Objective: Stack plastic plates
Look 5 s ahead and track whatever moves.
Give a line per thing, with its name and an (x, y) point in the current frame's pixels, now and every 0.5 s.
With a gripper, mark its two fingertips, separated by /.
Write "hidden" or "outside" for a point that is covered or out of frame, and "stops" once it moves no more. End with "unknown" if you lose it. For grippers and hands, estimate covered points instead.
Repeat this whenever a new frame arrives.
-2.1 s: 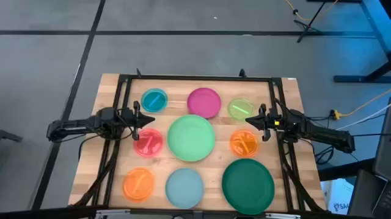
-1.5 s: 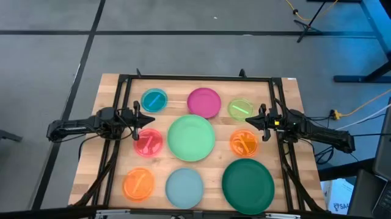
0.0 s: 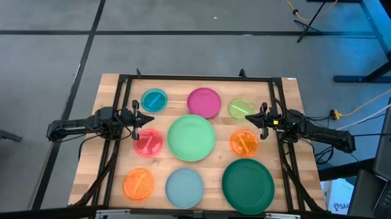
robot's left gripper: (154, 119)/(154, 119) (153, 116)/(153, 116) (154, 111)/(154, 111) (158, 115)/(158, 115) (165, 117)/(165, 117) (179, 124)/(179, 124) (188, 125)/(188, 125) (191, 127)/(191, 127) stops
robot's right gripper: (245, 117)/(245, 116) (247, 112)/(247, 111) (248, 111)/(248, 110) (248, 111)/(248, 111) (247, 112)/(247, 112) (247, 113)/(247, 113) (246, 118)/(246, 118) (238, 131)/(238, 130) (234, 147)/(234, 147) (237, 160)/(236, 159) (241, 163)/(239, 156)

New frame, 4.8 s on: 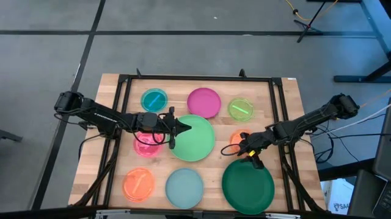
large dark green plate: (248, 186) (248, 186) (249, 188) (248, 189) (233, 168) (217, 146) (203, 133) (196, 132) (196, 135) (196, 137) (195, 139)
robot's right gripper: (240, 162)/(238, 156) (241, 163)/(239, 157) (239, 162)/(239, 162) (237, 163)/(237, 163) (229, 142)/(229, 142) (222, 120)/(222, 120) (212, 110)/(212, 110) (204, 109)/(204, 109) (204, 112)/(204, 112) (206, 113)/(207, 109) (224, 114)/(225, 109)

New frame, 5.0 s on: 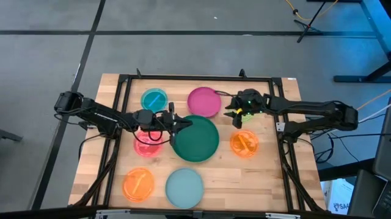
magenta plate: (204, 102) (204, 102) (204, 102) (205, 102) (206, 103) (206, 103) (204, 109) (202, 114) (199, 128) (197, 135) (197, 137)
robot's right gripper: (224, 114)/(225, 109) (224, 100)/(227, 96) (219, 95)/(222, 91) (216, 95)/(219, 92) (216, 96)/(218, 95) (216, 92)/(216, 92) (218, 83)/(218, 83) (211, 92)/(211, 92) (202, 109)/(202, 109) (198, 119)/(198, 119) (198, 118)/(198, 118)

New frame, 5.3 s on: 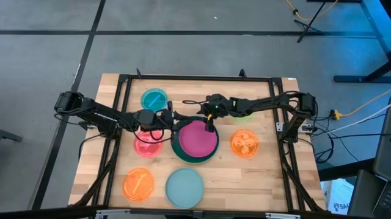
pale blue plate: (185, 188) (185, 188) (185, 188) (185, 188) (185, 188) (185, 188) (182, 189) (179, 192) (184, 184) (194, 158) (200, 138)
robot's left gripper: (192, 118)/(192, 121) (192, 124)/(192, 130) (186, 140)/(187, 146) (179, 155)/(180, 160) (174, 165)/(176, 169) (175, 169)/(177, 173) (178, 170)/(179, 174) (179, 173)/(179, 173) (182, 169)/(182, 169) (190, 138)/(190, 138) (191, 120)/(192, 121)
robot's right gripper: (197, 120)/(197, 114) (207, 134)/(206, 127) (219, 149)/(217, 142) (219, 149)/(217, 142) (219, 149)/(217, 143) (219, 149)/(217, 142) (219, 149)/(217, 142) (219, 149)/(217, 142) (219, 149)/(217, 142) (222, 143)/(221, 136) (234, 128)/(235, 121)

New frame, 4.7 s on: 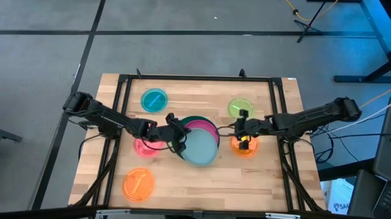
pale blue plate: (198, 147) (201, 136) (198, 139) (197, 142) stops
small translucent orange plate: (244, 144) (244, 144) (244, 144) (244, 144) (244, 144) (244, 144) (244, 144) (244, 145) (241, 148) (235, 150) (230, 152)
robot's left gripper: (191, 130)/(191, 130) (193, 122)/(193, 123) (189, 125)/(189, 125) (188, 121)/(189, 124) (203, 131)/(203, 136) (203, 139)/(204, 144) stops
robot's right gripper: (229, 133)/(229, 126) (234, 128)/(235, 122) (235, 130)/(236, 123) (235, 130)/(236, 123) (237, 130)/(238, 124) (237, 129)/(238, 123) (238, 133)/(239, 127) (238, 137)/(239, 132) (238, 134)/(238, 134) (236, 136)/(236, 136) (232, 138)/(232, 138)

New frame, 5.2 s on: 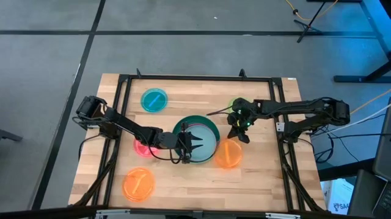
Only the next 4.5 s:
small translucent orange plate: (227, 153) (211, 144) (205, 133) (203, 137) (200, 141) (197, 145) stops
robot's right gripper: (228, 138)/(228, 138) (217, 128)/(217, 128) (213, 119)/(213, 119) (207, 125)/(207, 125) (206, 125)/(206, 123) (219, 118)/(220, 112) (234, 117)/(235, 112) stops

